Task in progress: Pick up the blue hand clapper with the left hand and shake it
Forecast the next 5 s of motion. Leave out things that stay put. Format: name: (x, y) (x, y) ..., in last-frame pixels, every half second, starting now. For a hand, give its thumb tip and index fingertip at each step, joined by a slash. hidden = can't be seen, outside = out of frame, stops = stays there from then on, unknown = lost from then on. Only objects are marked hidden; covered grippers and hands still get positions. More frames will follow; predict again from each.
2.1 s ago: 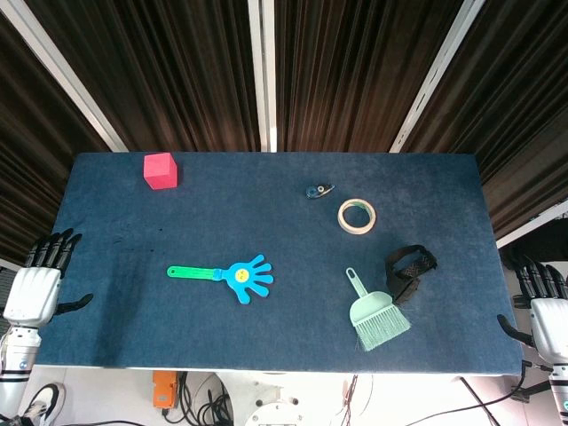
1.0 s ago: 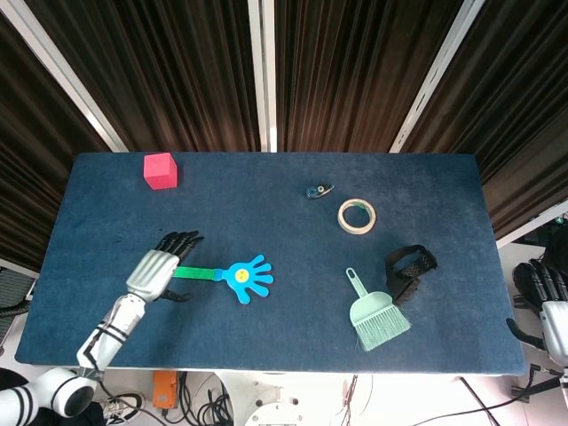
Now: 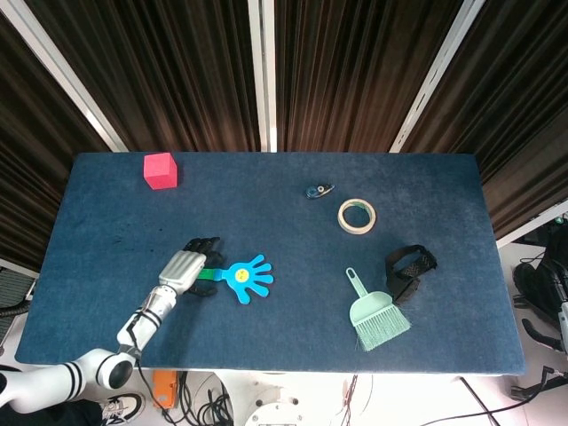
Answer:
blue hand clapper with green handle: (224, 277) (223, 278) (219, 263) (210, 256) (202, 248) (197, 242) (191, 235) (193, 240) (203, 252) (175, 213) (162, 188)
left robot hand: (216, 289)/(224, 260) (213, 286)/(219, 264) (209, 274)/(214, 256) (199, 269)/(204, 250) (193, 264)/(199, 238) (194, 261)/(189, 237) (192, 254)/(182, 242) (190, 257)/(184, 249) (190, 268)/(187, 255) (175, 234)/(169, 226) (174, 216)/(162, 214)
right robot hand: (524, 320)/(545, 265) (524, 320)/(545, 265) (521, 321)/(541, 265) (507, 323)/(520, 267) (500, 323)/(510, 268) (494, 324)/(501, 269) (484, 325)/(488, 270) (477, 326)/(479, 271) (480, 324)/(483, 270) (487, 319)/(494, 265) (496, 318)/(501, 264)

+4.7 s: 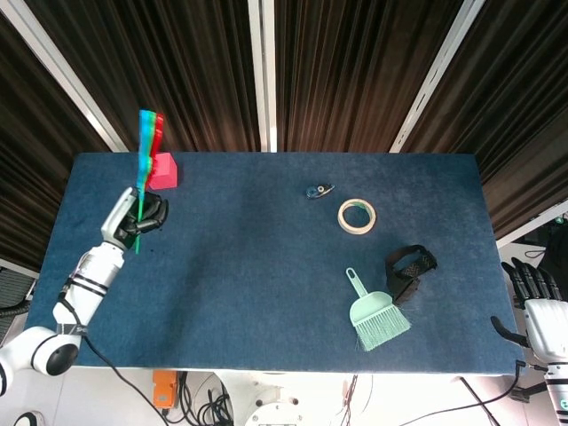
blue hand clapper with green handle: (147, 174) (171, 197) (187, 215) (147, 186) (176, 224) (202, 265) (193, 207) (181, 189) (211, 263) (214, 257) (228, 237)
left robot hand: (166, 202)/(153, 201) (180, 225)/(168, 223) (183, 235)/(173, 226) (172, 220)/(160, 211) (183, 248)/(177, 236) (185, 272)/(189, 261) (198, 232)/(189, 229) (200, 222)/(187, 220) (197, 271)/(199, 258) (201, 268)/(201, 256) (218, 253)/(214, 241)
right robot hand: (493, 317)/(502, 263) (498, 319)/(501, 265) (492, 321)/(496, 267) (488, 322)/(492, 269) (487, 323)/(491, 269) (489, 324)/(492, 270) (486, 325)/(489, 272) (485, 326)/(487, 272) (490, 325)/(492, 272) (486, 326)/(488, 272) (491, 325)/(493, 272)

